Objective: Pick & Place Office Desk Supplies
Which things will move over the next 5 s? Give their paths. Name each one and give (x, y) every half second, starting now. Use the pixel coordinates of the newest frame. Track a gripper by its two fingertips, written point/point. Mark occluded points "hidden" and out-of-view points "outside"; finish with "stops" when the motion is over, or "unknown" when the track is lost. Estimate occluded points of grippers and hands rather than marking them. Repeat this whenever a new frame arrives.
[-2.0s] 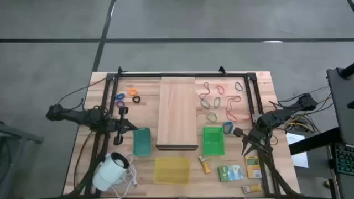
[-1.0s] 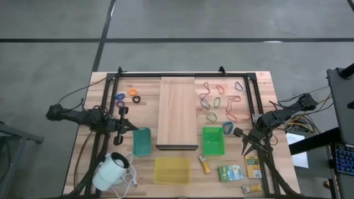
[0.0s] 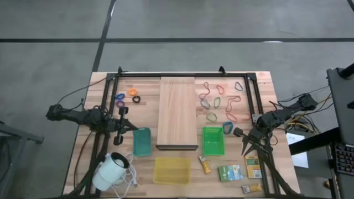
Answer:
robot's right gripper: (244, 156)/(243, 155) (243, 155)/(242, 155) (237, 148)/(236, 147) (235, 131)/(234, 130) (240, 125)/(240, 123) (232, 120)/(232, 118) (215, 108)/(215, 107) (212, 100)/(213, 99) (210, 97)/(212, 95) (206, 99)/(210, 95) (205, 101)/(209, 98)

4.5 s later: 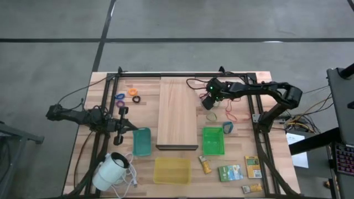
gray rubber band: (205, 103) hidden hidden hidden hidden hidden (207, 101) (213, 112) hidden hidden hidden
robot's right gripper: (206, 99)/(210, 95) (205, 101)/(209, 98) (204, 101)/(208, 97) (205, 103)/(208, 99) (206, 102)/(207, 101) (206, 101)/(206, 101) (210, 99)/(210, 99) (212, 110)/(212, 110) (215, 131)/(215, 131) (214, 135)/(214, 135) (214, 137)/(214, 137)

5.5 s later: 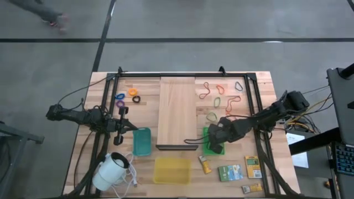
robot's right gripper: (213, 136)/(213, 136) (212, 136)/(213, 133) (210, 135)/(212, 131) (225, 127)/(228, 124) (232, 125)/(237, 123) (229, 127)/(234, 126) (229, 128)/(232, 127) (230, 128)/(231, 127) (230, 128)/(231, 128) (230, 127)/(230, 127) (230, 121)/(230, 121)

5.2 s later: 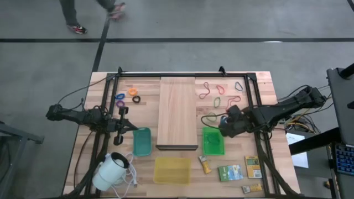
wide blue rubber band: (225, 121) (214, 127) (210, 137) hidden (210, 138) stops
robot's right gripper: (227, 120)/(227, 120) (215, 126)/(215, 125) (212, 134)/(212, 134) (212, 136)/(212, 136) (211, 137)/(212, 135) (210, 138)/(212, 134) (211, 137)/(213, 132) (220, 126)/(223, 122) (229, 120)/(232, 117) stops

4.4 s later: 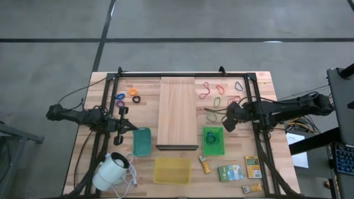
robot's right gripper: (228, 119)/(231, 117) (228, 118)/(231, 115) (227, 119)/(230, 117) (228, 119)/(230, 117) (227, 118)/(227, 118) (225, 116)/(225, 116) (221, 113)/(221, 113) (217, 120)/(217, 120) (215, 135)/(215, 135) (214, 138)/(214, 138) (213, 139)/(213, 139)

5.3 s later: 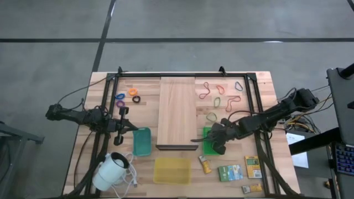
robot's right gripper: (212, 139)/(212, 138) (212, 140)/(213, 137) (211, 140)/(212, 137) (217, 136)/(218, 132) (235, 130)/(237, 128) (238, 127)/(239, 124) (236, 126)/(237, 123) (234, 118)/(239, 116) (238, 115)/(243, 113) (240, 114)/(244, 113) (241, 118)/(245, 116)

